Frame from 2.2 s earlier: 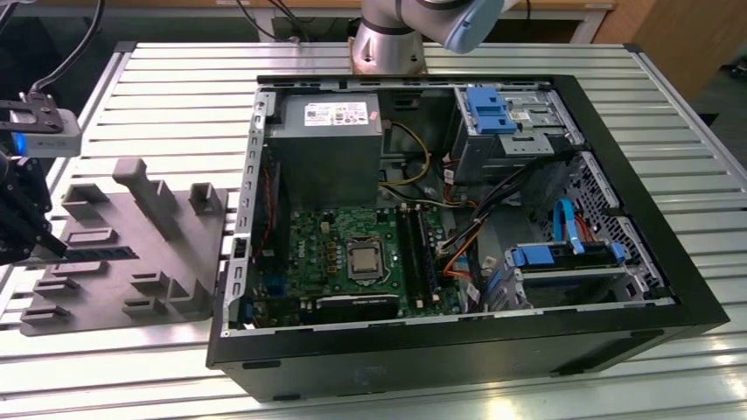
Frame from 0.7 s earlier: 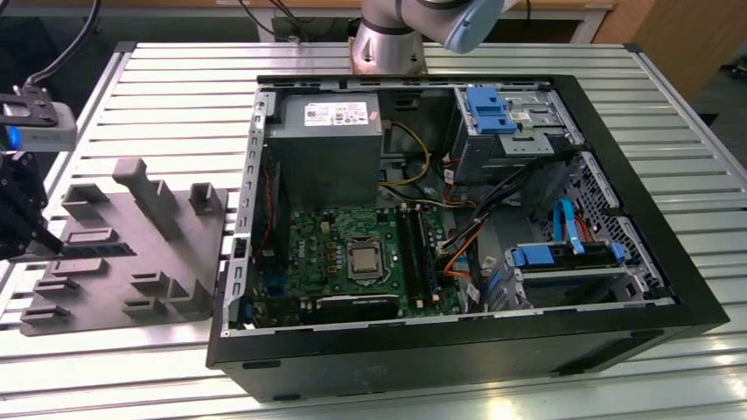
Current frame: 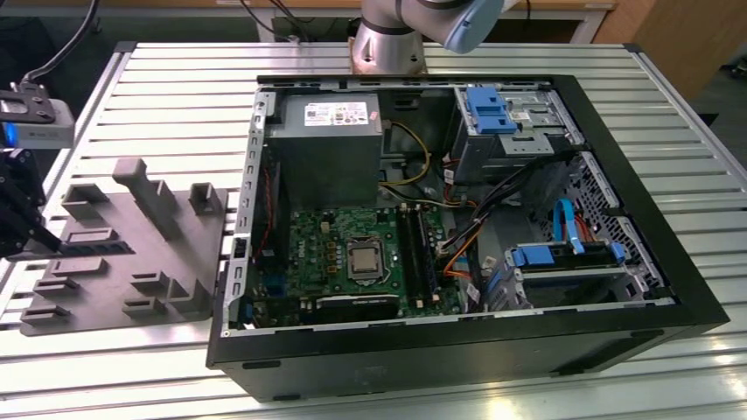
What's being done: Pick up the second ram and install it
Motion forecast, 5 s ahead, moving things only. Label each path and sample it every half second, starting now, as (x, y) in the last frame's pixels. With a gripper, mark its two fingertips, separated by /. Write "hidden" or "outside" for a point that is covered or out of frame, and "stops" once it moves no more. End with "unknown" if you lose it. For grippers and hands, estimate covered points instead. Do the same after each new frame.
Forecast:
RAM stick: (67, 251) (66, 249) (64, 247) (63, 246) (61, 244) (59, 243) (58, 241) (56, 239) (55, 238) stops
gripper: (51, 254)/(50, 255) (49, 252)/(49, 254) (47, 251)/(47, 252) (45, 249)/(45, 250) (44, 247)/(43, 249) (41, 246)/(41, 247) (40, 244)/(39, 246) (38, 243)/(37, 244) (36, 241)/(35, 243) stops

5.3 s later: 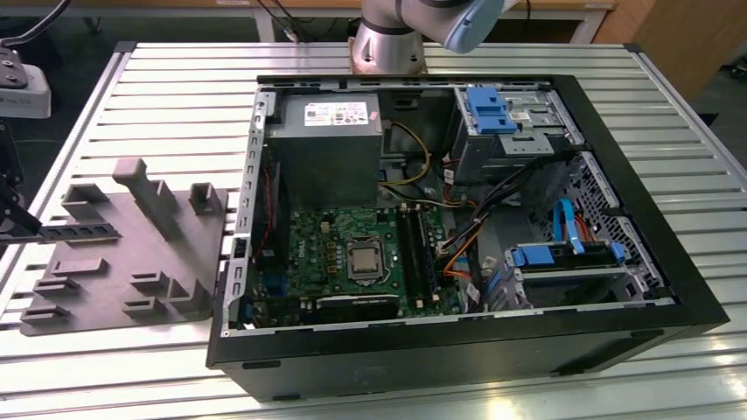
RAM stick: (50, 233) (49, 232) (47, 229) (45, 227) (43, 225) (41, 223) (38, 220) (36, 218) (34, 216) stops
gripper: (30, 237)/(30, 239) (28, 235)/(28, 237) (26, 233)/(25, 234) (23, 231)/(22, 232) (20, 228)/(19, 230) (18, 226)/(17, 228) (15, 224)/(14, 226) (13, 222)/(12, 224) (10, 220)/(9, 222) stops

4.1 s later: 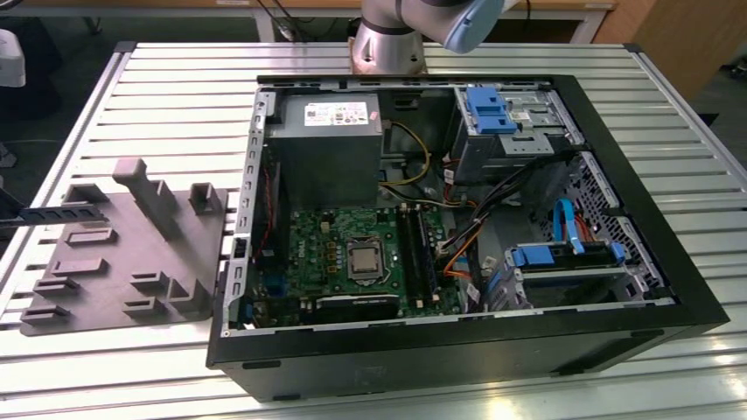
RAM stick: (34, 216) (32, 214) (30, 213) (28, 211) (26, 208) (24, 206) (22, 204) (20, 202) (19, 201) stops
gripper: (10, 220)/(9, 221) (8, 218)/(7, 220) (6, 216)/(5, 218) (3, 215)/(2, 216) (1, 213)/(0, 214) outside outside outside outside outside outside

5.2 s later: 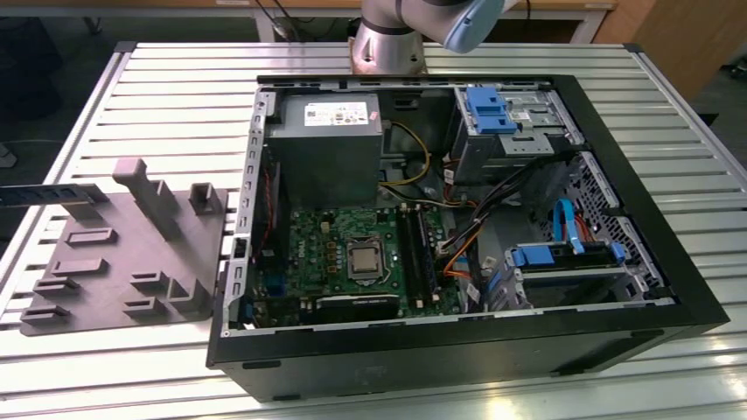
RAM stick: (14, 196) (11, 193) (8, 190) (5, 186) (2, 182) (0, 178) (0, 174) (0, 171) stops

